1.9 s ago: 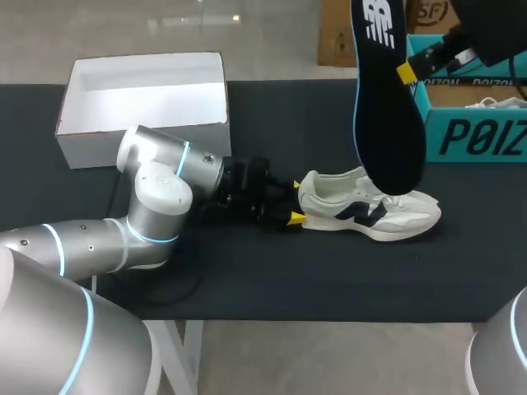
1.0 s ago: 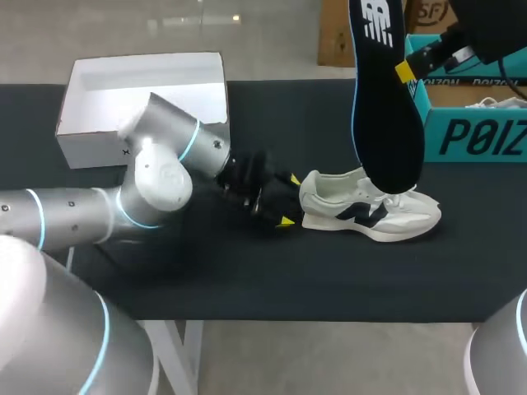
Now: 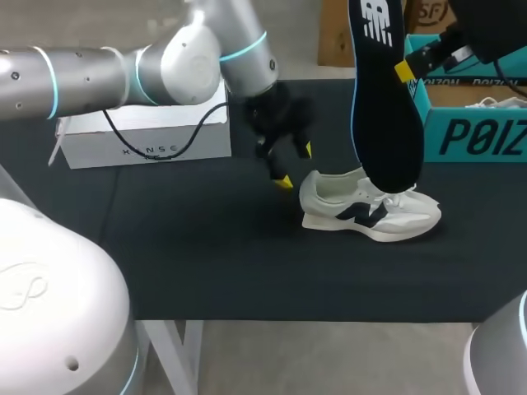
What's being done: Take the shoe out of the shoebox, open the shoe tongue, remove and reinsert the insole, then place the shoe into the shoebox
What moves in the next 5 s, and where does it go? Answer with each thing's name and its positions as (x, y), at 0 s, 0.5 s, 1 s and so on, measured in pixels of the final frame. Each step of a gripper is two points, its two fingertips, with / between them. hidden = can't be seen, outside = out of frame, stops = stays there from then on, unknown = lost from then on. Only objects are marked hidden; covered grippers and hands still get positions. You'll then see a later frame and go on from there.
white sneaker: (368, 206) (368, 206) (368, 206) (368, 206) (368, 206) (368, 206) (369, 206) (370, 206) (368, 203) (364, 197) (361, 197)
black and blue insole: (385, 88) (385, 88) (387, 87) (392, 87) (397, 87) stops
robot's left gripper: (306, 161)/(290, 186) (311, 159)/(294, 184) (312, 160)/(294, 185) (314, 158)/(296, 183) (334, 147)/(317, 173) (349, 164)/(335, 190) (347, 176)/(340, 190) (343, 182)/(343, 184) (348, 167)/(347, 168) (356, 141)/(355, 142) (365, 158)/(363, 158)
robot's right gripper: (400, 76)/(400, 76) (400, 76)/(400, 76) (409, 73)/(409, 73) (416, 75)/(416, 74) stops

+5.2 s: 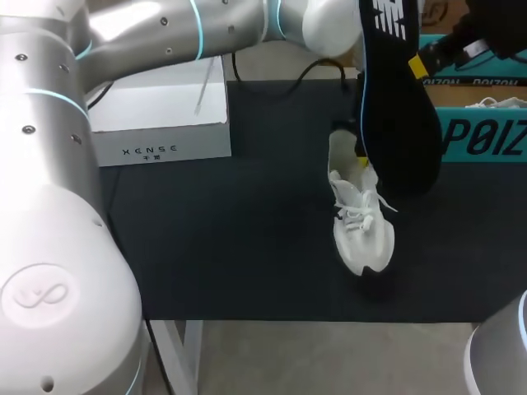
white sneaker: (361, 206) (360, 218) stops
robot's left gripper: (367, 168)/(365, 168) (369, 185)/(368, 185) (388, 177)/(372, 178) (390, 113)/(350, 128) (348, 82)/(314, 113) (339, 78)/(313, 114) (354, 64)/(331, 99) (329, 69)/(316, 101) (316, 72)/(315, 107) (327, 67)/(327, 100) (327, 64)/(327, 98)

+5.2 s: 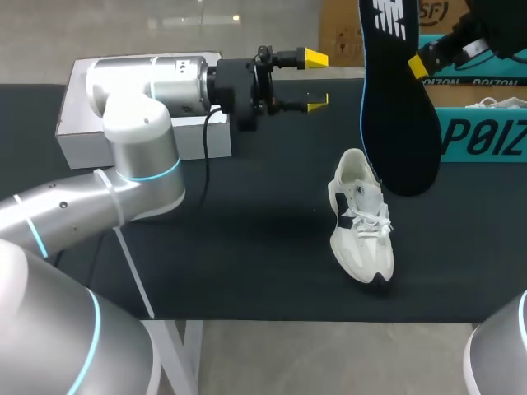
black and blue insole: (397, 86) (439, 91) (481, 95) (448, 103) (427, 106) (420, 106) (414, 103) (409, 99) (403, 101) (390, 106) (377, 108)
robot's left gripper: (327, 64)/(327, 98) (327, 64)/(327, 98) (338, 66)/(337, 97) (377, 78)/(372, 103) (402, 81)/(394, 101) (399, 85)/(391, 104) (406, 95)/(393, 111) (400, 101)/(395, 108) (395, 106)/(394, 107) (386, 111)/(386, 112) (361, 107)/(361, 108)
robot's right gripper: (414, 72)/(414, 72) (479, 59)/(479, 58) (513, 78)/(513, 78) (458, 88)/(458, 88) (438, 91)/(438, 91) (432, 88)/(432, 88) (421, 83)/(421, 83) (418, 81)/(418, 81) (416, 84)/(420, 84) (444, 80)/(472, 75) (474, 99)/(503, 77)

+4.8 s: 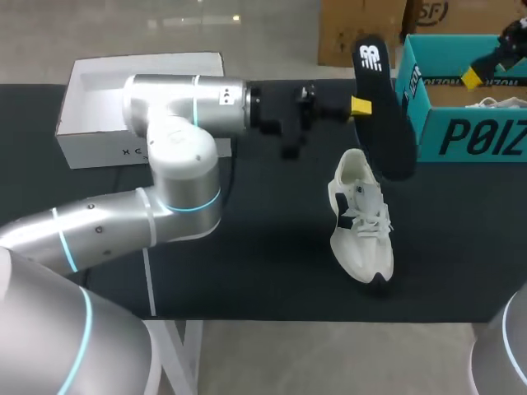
black and blue insole: (382, 109) (371, 107) (371, 106) (371, 97) (371, 89) (364, 79) (352, 67) (355, 66) (356, 66) (357, 67) (350, 73)
robot's left gripper: (370, 110)/(370, 111) (359, 107)/(358, 108) (360, 105)/(360, 106) (358, 94)/(358, 96) (355, 89)/(355, 92) (351, 85)/(352, 87) (340, 74)/(341, 76) (345, 70)/(346, 71) (344, 67)/(344, 68) (348, 64)/(349, 64) (337, 72)/(337, 71)
robot's right gripper: (466, 85)/(499, 68) (480, 104)/(509, 81) (482, 109)/(511, 85) stops

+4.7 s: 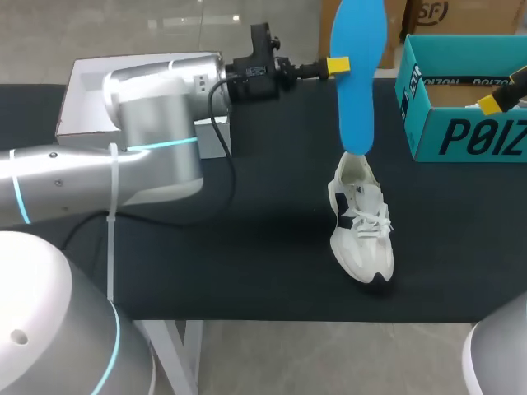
black and blue insole: (357, 69) (345, 76) (346, 73) (343, 77) (341, 81) (338, 85) (339, 81) (339, 78) (339, 78) (337, 77) (336, 74)
robot's left gripper: (348, 66)/(348, 65) (334, 72)/(333, 71) (335, 69)/(334, 68) (334, 70)/(334, 69) (353, 81)/(352, 80) (326, 86)/(326, 86) (328, 82)/(327, 81) (327, 73)/(327, 72) stops
robot's right gripper: (482, 109)/(511, 85) (482, 109)/(511, 86) (482, 109)/(512, 86) (482, 109)/(511, 86) (482, 109)/(511, 85) (482, 109)/(511, 85) (482, 109)/(511, 85) (481, 107)/(513, 80) (436, 115)/(479, 72) (442, 113)/(485, 71) (443, 115)/(485, 72)

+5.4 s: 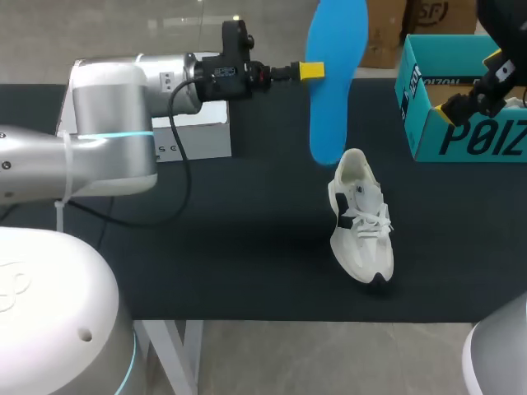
black and blue insole: (334, 72) (333, 70) (333, 68) (334, 67) (334, 68) (337, 68) (343, 75) (339, 93) (346, 92) (355, 92) (352, 95)
robot's left gripper: (323, 70)/(323, 70) (321, 69)/(321, 69) (321, 70)/(322, 70) (323, 62)/(323, 63) (321, 72)/(322, 73) (322, 72)/(322, 73) (332, 84)/(332, 86) (323, 99)/(323, 102) (323, 91)/(323, 94) (334, 84)/(333, 87) (334, 84)/(333, 86)

